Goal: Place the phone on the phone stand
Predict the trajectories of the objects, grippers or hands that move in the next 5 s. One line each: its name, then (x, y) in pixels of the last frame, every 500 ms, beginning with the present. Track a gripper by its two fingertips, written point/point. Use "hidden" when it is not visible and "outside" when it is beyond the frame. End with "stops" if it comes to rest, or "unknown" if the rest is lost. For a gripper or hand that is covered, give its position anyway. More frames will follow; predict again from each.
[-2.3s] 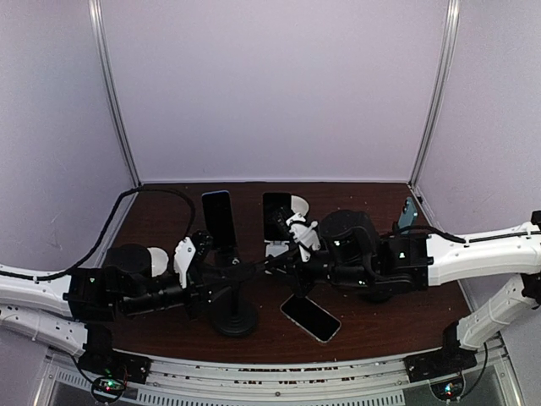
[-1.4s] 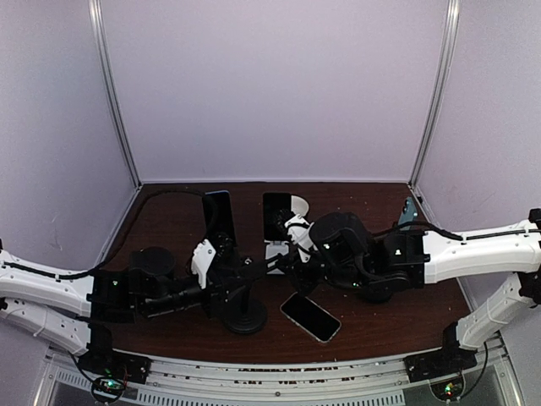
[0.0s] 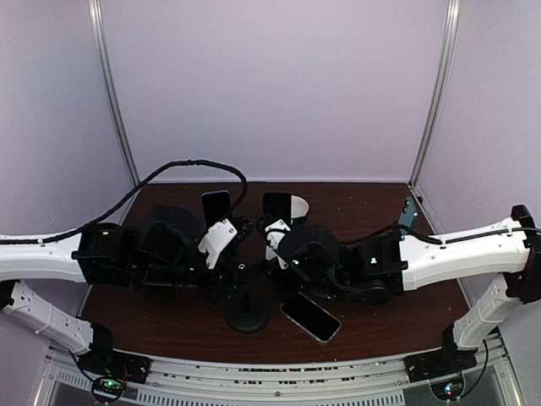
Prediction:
black phone in clear case: (310, 318) (310, 318) (310, 318) (310, 318) (310, 318) (310, 318) (310, 318) (310, 317) (309, 310) (298, 260) (281, 237)
left gripper: (254, 286)/(253, 277) (254, 288)/(252, 279) (253, 289)/(252, 281) (254, 288)/(253, 280) (256, 288)/(254, 279) (253, 291)/(255, 277) (249, 296)/(256, 274) (240, 297)/(251, 271) (230, 292)/(242, 266) (253, 255)/(258, 244) (265, 233)/(268, 227)
right gripper: (249, 273)/(251, 266) (251, 272)/(253, 264) (254, 271)/(256, 263) (258, 271)/(260, 263) (262, 271)/(264, 263) (282, 293)/(289, 282) (307, 322)/(321, 308) (317, 337)/(333, 322) (316, 333)/(327, 322) (305, 293)/(305, 293) (291, 278)/(286, 282)

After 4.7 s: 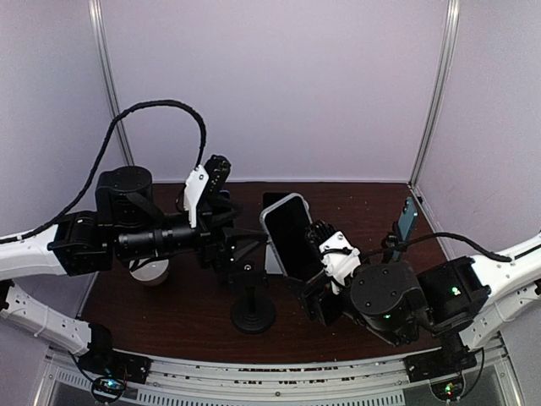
black phone in clear case: (292, 241) (276, 234) (273, 270) (272, 287) (259, 280) (245, 242) (239, 244) (233, 264) (228, 271) (234, 270) (236, 268)
left gripper: (262, 243)/(266, 234) (266, 228)/(269, 223) (265, 265)/(265, 261) (263, 284)/(259, 259) (243, 294)/(237, 262) (239, 297)/(233, 267) (237, 298)/(232, 267) (233, 272)/(231, 262) (232, 264)/(232, 260) (238, 262)/(237, 258) (240, 261)/(239, 257)
right gripper: (300, 279)/(296, 283) (286, 277)/(282, 282) (295, 271)/(314, 237) (279, 293)/(287, 278) (256, 291)/(260, 285) (246, 252)/(249, 249) (240, 254)/(244, 250) (235, 272)/(239, 267) (262, 286)/(267, 252) (262, 294)/(270, 274) (259, 286)/(265, 272)

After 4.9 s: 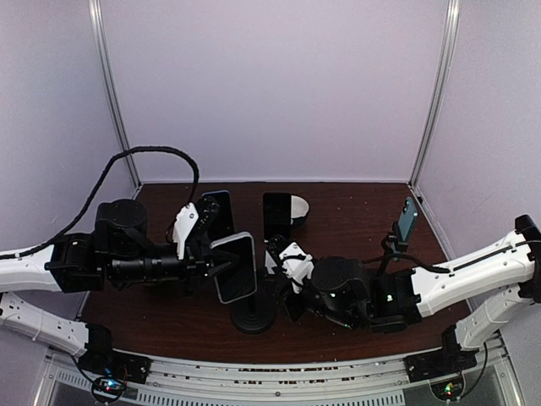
black phone in clear case: (234, 268) (245, 267) (254, 266) (255, 270) (250, 256) (248, 242) (247, 243) (245, 243) (245, 243) (246, 242) (250, 240)
black phone stand with round base: (251, 298) (252, 297) (254, 295) (262, 289) (260, 290) (256, 294) stops
left gripper: (238, 261)/(238, 257) (250, 261)/(250, 256) (259, 261)/(260, 256) (257, 266)/(261, 261) (254, 252)/(254, 248) (252, 239)/(249, 235) (249, 238)/(247, 234) (246, 238)/(245, 234) (244, 237)/(243, 233) (244, 237)/(244, 233) (247, 236)/(248, 232)
right gripper: (259, 287)/(265, 272) (261, 284)/(266, 272) (265, 282)/(270, 271) (272, 279)/(275, 269) (271, 278)/(274, 269) (268, 278)/(272, 270) (268, 278)/(271, 270) (267, 278)/(271, 270) (268, 276)/(271, 268) (269, 271)/(273, 264) (273, 266)/(276, 260)

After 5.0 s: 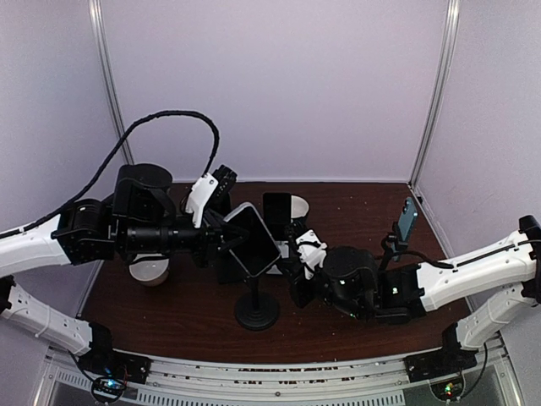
black phone in clear case: (250, 240) (255, 237) (256, 237) (255, 237) (250, 239) (258, 238) (259, 239) (259, 239) (259, 240) stops
left gripper: (248, 236)/(249, 232) (252, 234)/(254, 230) (253, 235)/(255, 230) (251, 237)/(253, 233) (245, 239)/(248, 235) (251, 239)/(254, 234) (253, 240)/(256, 236) (253, 241)/(256, 237) (253, 242)/(256, 238) (253, 245)/(257, 240) (254, 247)/(258, 243)
right gripper: (273, 266)/(276, 260) (278, 260)/(280, 253) (280, 258)/(282, 251) (275, 259)/(278, 252) (271, 260)/(274, 253) (278, 260)/(280, 252) (279, 260)/(282, 253) (278, 261)/(281, 252) (276, 262)/(280, 249) (274, 262)/(281, 243) (277, 266)/(284, 235)

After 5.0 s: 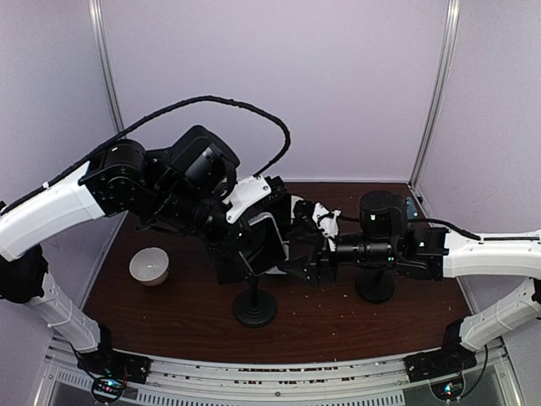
black phone in clear case: (261, 244) (259, 245) (258, 247) (257, 249) (253, 246) (251, 242) (250, 240) (248, 239) (243, 240) stops
left gripper: (254, 247)/(258, 243) (249, 251)/(258, 242) (242, 259)/(261, 240) (235, 268)/(264, 238) (233, 279)/(256, 245) (246, 281)/(243, 254) (250, 275)/(243, 259) (250, 271)/(245, 260) (246, 273)/(240, 258) (241, 267)/(237, 257) (241, 263)/(238, 258)
right gripper: (277, 266)/(285, 234) (269, 259)/(276, 235) (265, 258)/(271, 242) (262, 257)/(265, 248) (260, 255)/(263, 249) (258, 250)/(261, 245) (257, 248)/(260, 243) (255, 247)/(257, 242) (250, 248)/(252, 243) (245, 250)/(248, 244) (258, 270)/(267, 244)

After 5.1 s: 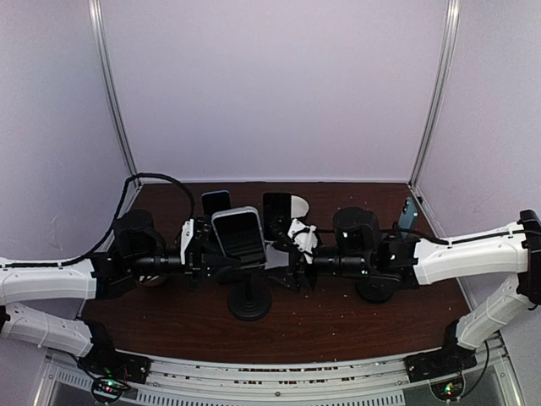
black phone in clear case: (239, 239) (236, 236) (237, 231) (238, 225) (243, 229) (247, 232) (241, 231) (217, 212) (210, 212) (214, 214) (226, 223)
left gripper: (241, 263)/(238, 258) (238, 261)/(237, 255) (239, 257)/(237, 252) (239, 253)/(238, 249) (240, 254)/(240, 250) (242, 256)/(242, 252) (236, 255)/(236, 251) (218, 240)/(216, 236) (213, 241)/(211, 237) (217, 242)/(215, 238) (233, 252)/(230, 248)
right gripper: (260, 273)/(270, 244) (254, 276)/(261, 262) (255, 267)/(261, 256) (256, 258)/(261, 250) (259, 258)/(266, 247) (261, 258)/(272, 244) (261, 254)/(272, 235) (257, 237)/(263, 215) (250, 265)/(250, 252) (249, 259)/(250, 249) (251, 262)/(252, 253)

